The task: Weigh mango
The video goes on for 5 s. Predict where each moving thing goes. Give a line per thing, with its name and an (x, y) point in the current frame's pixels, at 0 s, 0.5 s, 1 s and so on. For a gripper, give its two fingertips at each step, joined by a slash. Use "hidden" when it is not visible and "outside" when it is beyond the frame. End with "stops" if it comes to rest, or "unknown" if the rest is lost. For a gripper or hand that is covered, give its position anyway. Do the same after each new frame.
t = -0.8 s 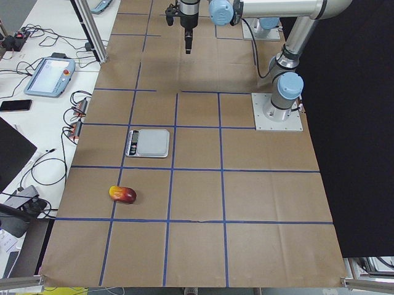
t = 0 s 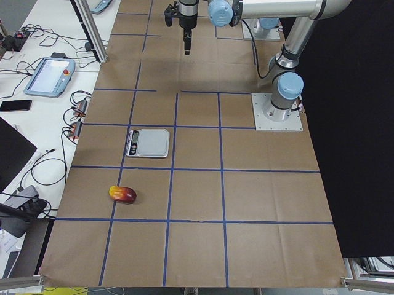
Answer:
red and yellow mango: (123, 195) (123, 195) (123, 195) (123, 195) (123, 195) (123, 195) (123, 194) (124, 192) (125, 180) (126, 159) (129, 143)
black robot gripper: (187, 54)/(187, 45) (175, 69)/(176, 59) (153, 113)/(154, 101) (129, 160)/(131, 146) (115, 192)/(118, 177) (115, 201)/(118, 186) (116, 205)/(118, 190) (117, 204)/(119, 188) (118, 192)/(120, 176) (118, 170)/(120, 155) (121, 154)/(124, 139)

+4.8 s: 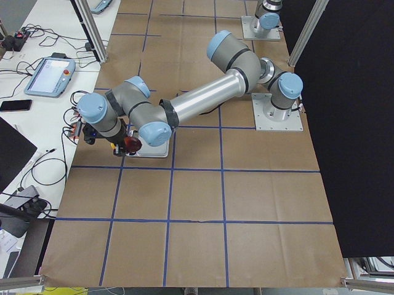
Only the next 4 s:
red and yellow mango: (127, 144) (135, 141) (144, 137) (148, 136) stops
black robot gripper: (118, 155)/(121, 140) (129, 150)/(131, 136) (139, 145)/(141, 132) (148, 131)/(150, 119) (155, 108)/(157, 97) (163, 85)/(164, 75) (172, 66)/(173, 56) (179, 53)/(180, 44) (180, 53)/(180, 44)

